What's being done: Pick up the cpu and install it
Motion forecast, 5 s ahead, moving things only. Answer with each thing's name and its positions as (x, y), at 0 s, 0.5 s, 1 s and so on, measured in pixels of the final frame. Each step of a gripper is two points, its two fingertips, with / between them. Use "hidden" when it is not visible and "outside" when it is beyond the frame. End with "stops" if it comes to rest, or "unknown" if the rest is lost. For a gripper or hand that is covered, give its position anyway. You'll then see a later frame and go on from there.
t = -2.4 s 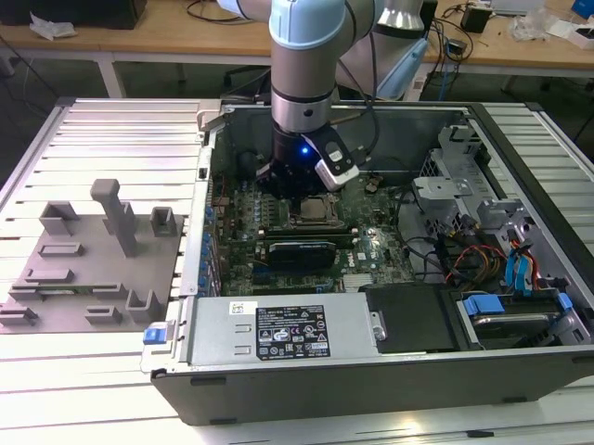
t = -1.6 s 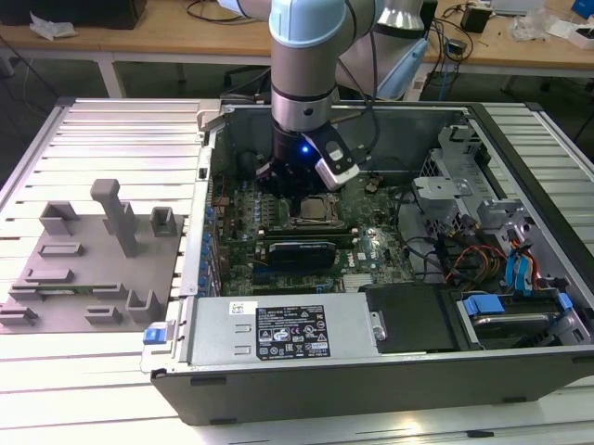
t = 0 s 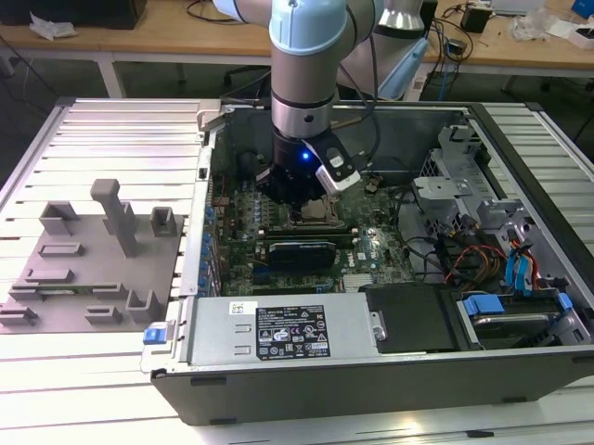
gripper: (296, 216)/(296, 216) (296, 217)/(296, 217) (296, 217)/(296, 217) (296, 217)/(296, 217) (296, 217)/(296, 217) (296, 216)/(296, 216) (296, 215)/(296, 215) (297, 210)/(296, 211) (297, 205)/(297, 205) stops

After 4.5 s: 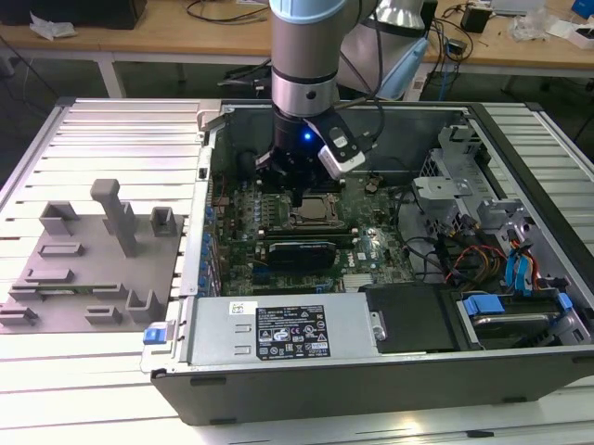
gripper: (297, 204)/(297, 204) (301, 204)/(301, 204) (304, 205)/(304, 205) (310, 205)/(309, 205) (314, 203)/(313, 203) (314, 199)/(314, 199) (314, 199)/(314, 199) (314, 199)/(314, 199) stops

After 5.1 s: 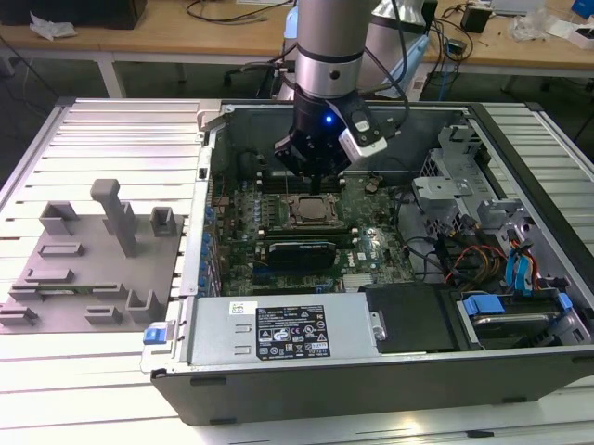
metal CPU socket lever: (287, 184) (287, 184) (287, 184) (287, 184) (287, 184) (287, 184) (288, 185) (293, 185) (298, 186) (303, 186) (306, 186)
gripper: (315, 193)/(314, 193) (309, 193)/(309, 193) (298, 193)/(297, 193) (286, 193)/(286, 193) (276, 194)/(275, 194) (269, 190)/(269, 190) (270, 182)/(269, 182) (272, 176)/(271, 176) (278, 173)/(277, 173) (289, 171)/(288, 171) (299, 171)/(299, 171)

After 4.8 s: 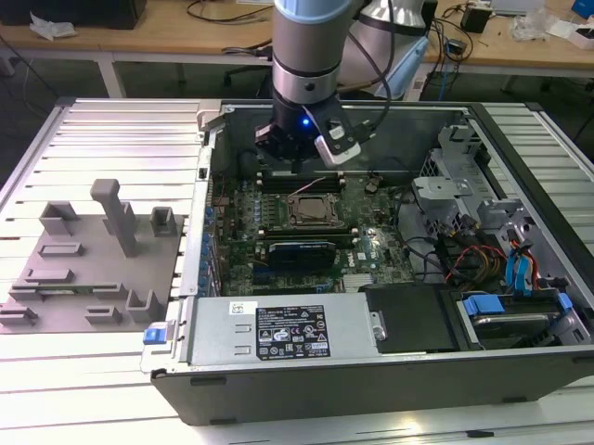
gripper: (296, 171)/(296, 171) (301, 171)/(300, 171) (301, 171)/(301, 171) (303, 174)/(303, 174) (306, 176)/(306, 176) (309, 176)/(309, 176) (309, 176)/(309, 176) (311, 178)/(310, 178) (312, 181)/(312, 181) stops

